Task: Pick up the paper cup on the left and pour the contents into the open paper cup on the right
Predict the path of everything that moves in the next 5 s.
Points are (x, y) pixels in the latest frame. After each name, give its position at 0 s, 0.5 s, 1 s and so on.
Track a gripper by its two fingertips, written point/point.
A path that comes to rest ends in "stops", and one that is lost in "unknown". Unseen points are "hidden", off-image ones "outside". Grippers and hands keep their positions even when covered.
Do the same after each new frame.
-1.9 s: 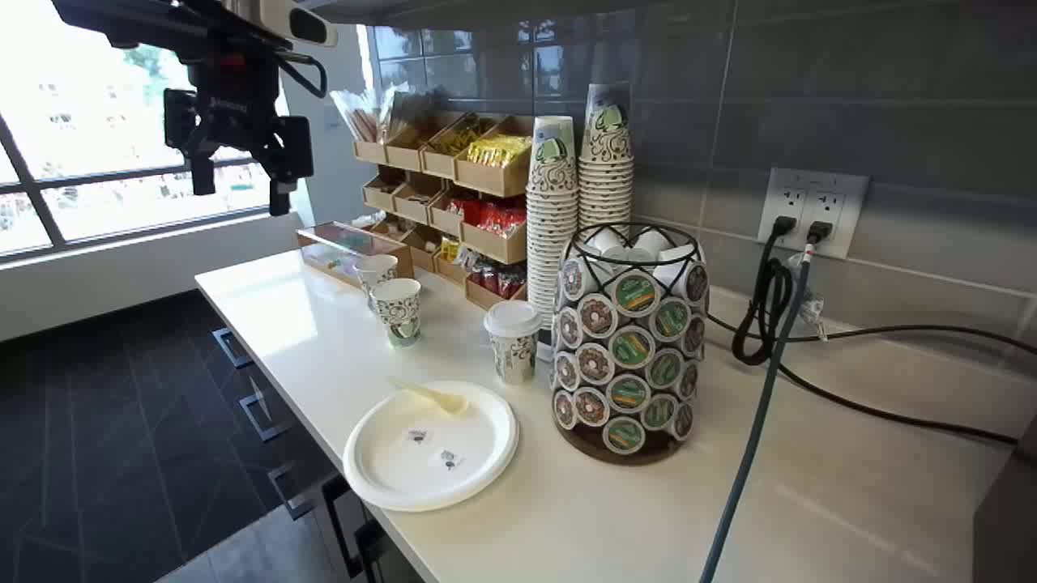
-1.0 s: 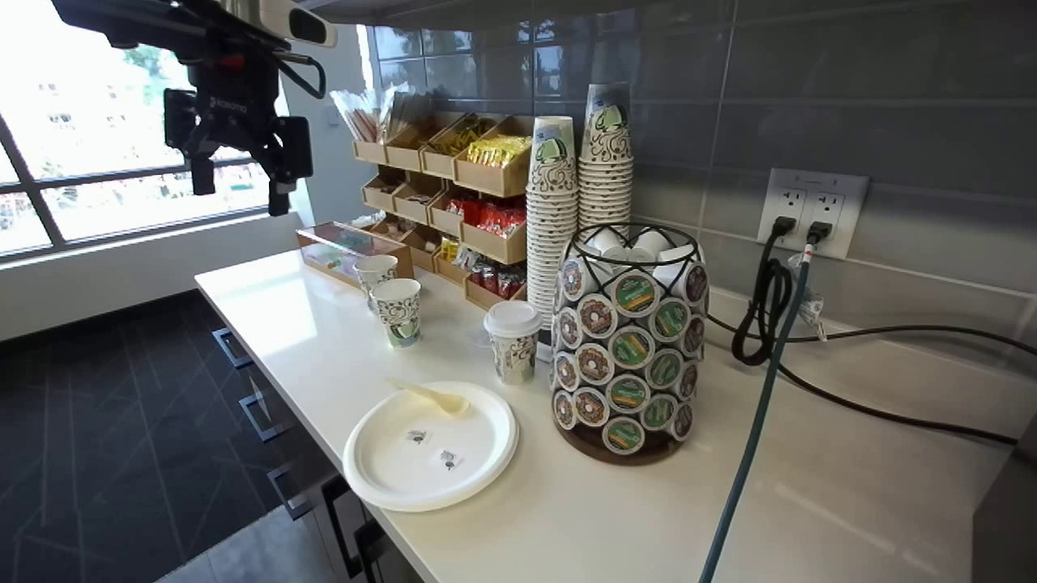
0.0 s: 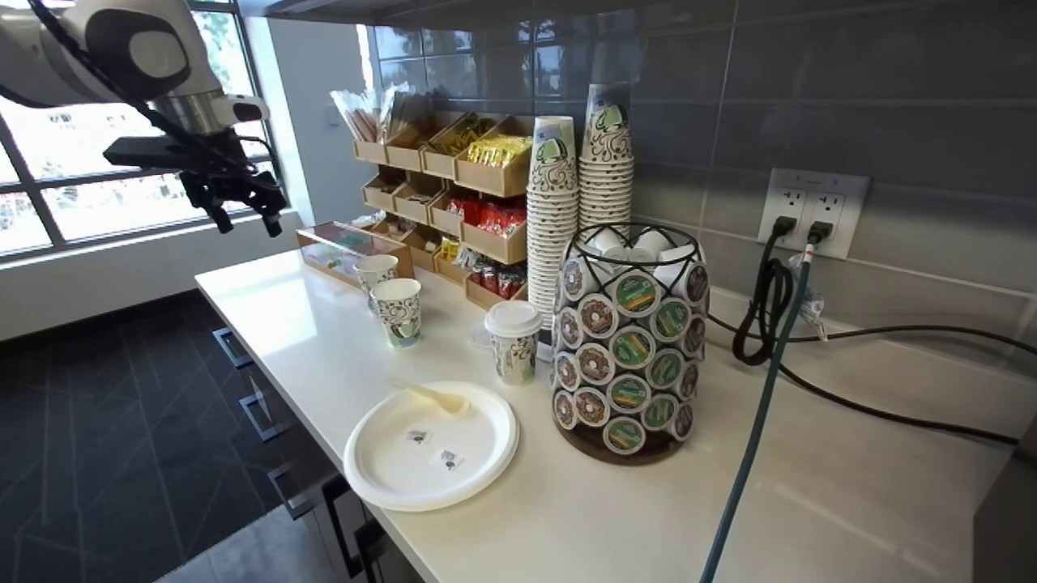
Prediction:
patterned paper cup: (379, 283) (379, 283) (379, 283) (379, 283) (379, 283) (379, 284) (378, 285) (376, 284) (373, 271) (368, 252) (359, 250)
gripper: (275, 235)/(229, 232) (338, 228)/(298, 230) (355, 248)/(316, 250) (355, 246)/(316, 248) (363, 258)/(324, 260) (365, 263)/(345, 264) (371, 265)/(358, 266) (364, 267)/(363, 267) (362, 250)/(360, 249) (362, 228)/(360, 227) (352, 229)/(351, 227)

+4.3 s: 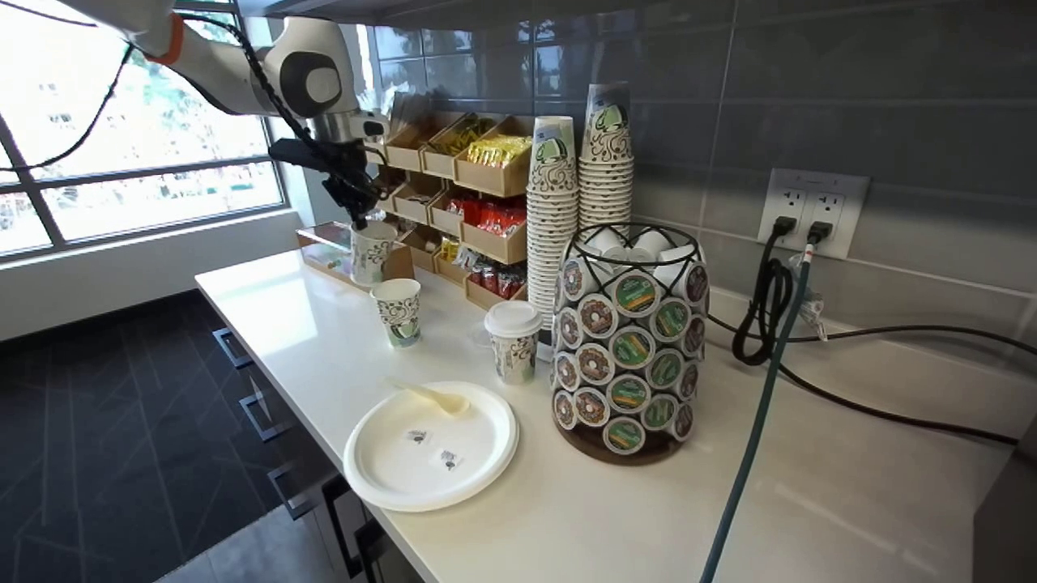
patterned paper cup: (371, 253) (362, 251) (352, 249) (344, 248) (345, 249) (345, 248) (347, 241) (358, 234) stops
gripper: (363, 230)/(362, 229) (353, 230)/(352, 229) (356, 221)/(356, 219) (358, 221)/(357, 219) (359, 221)/(359, 219) (357, 221)/(356, 219) (367, 216)/(367, 214) (377, 218)/(377, 216) (378, 223)/(378, 221) stops

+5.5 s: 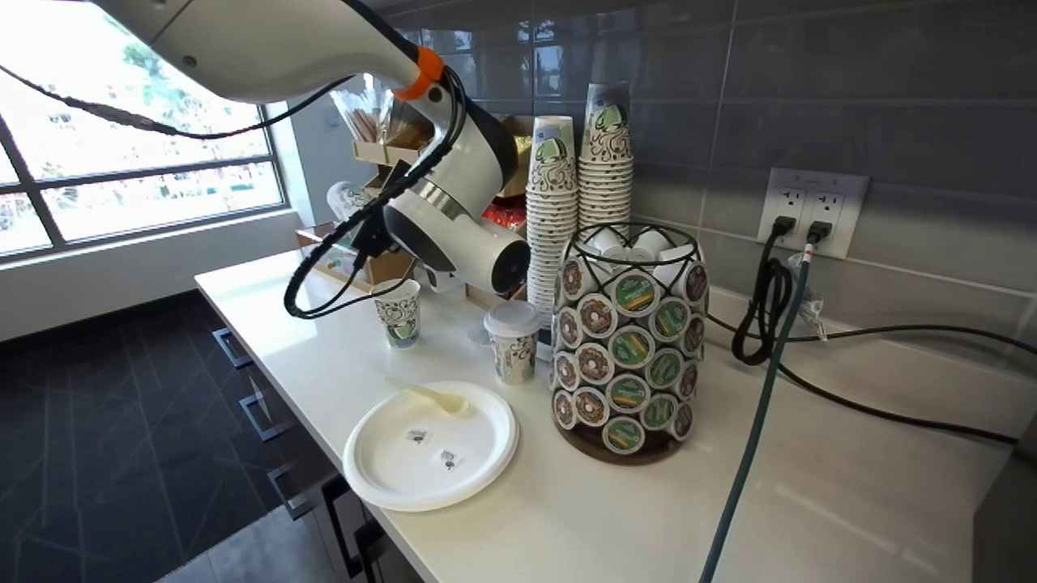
patterned paper cup: (357, 212) (357, 197) (332, 198) (306, 201) (280, 216) (265, 244) (271, 259) (290, 261) (316, 263) (346, 265) (361, 270)
gripper: (382, 211)/(383, 209) (383, 203)/(384, 201) (380, 202)/(381, 200) (339, 190)/(340, 189) (307, 205)/(307, 203) (277, 222)/(276, 220) (269, 235)/(268, 234) (288, 238)/(287, 237) (297, 241)/(296, 241) (326, 249)/(324, 249) (351, 265)/(350, 266)

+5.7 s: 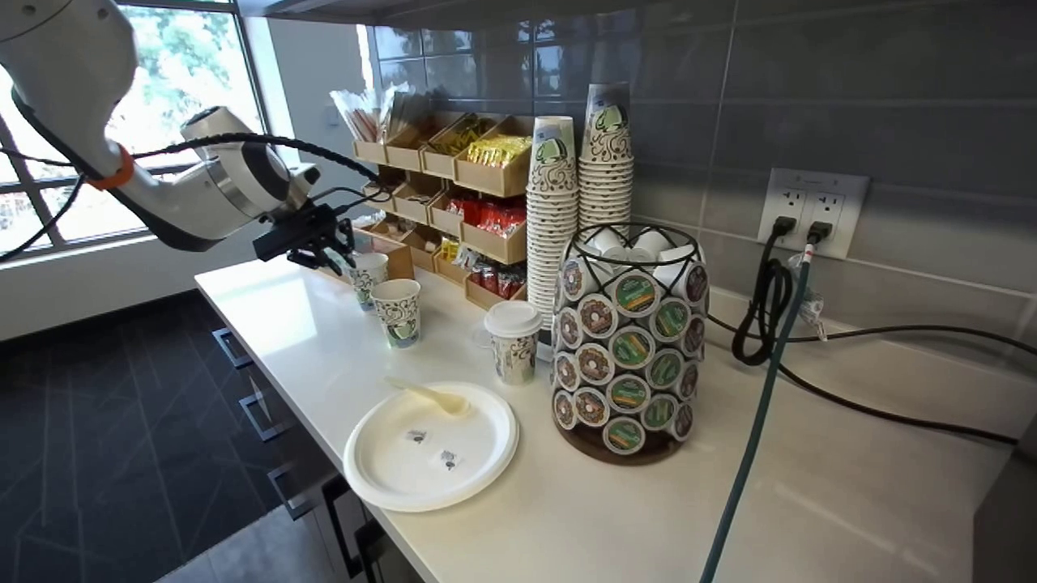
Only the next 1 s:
gripper: (353, 266)/(341, 273) (363, 241)/(326, 253) (360, 197)/(313, 193)

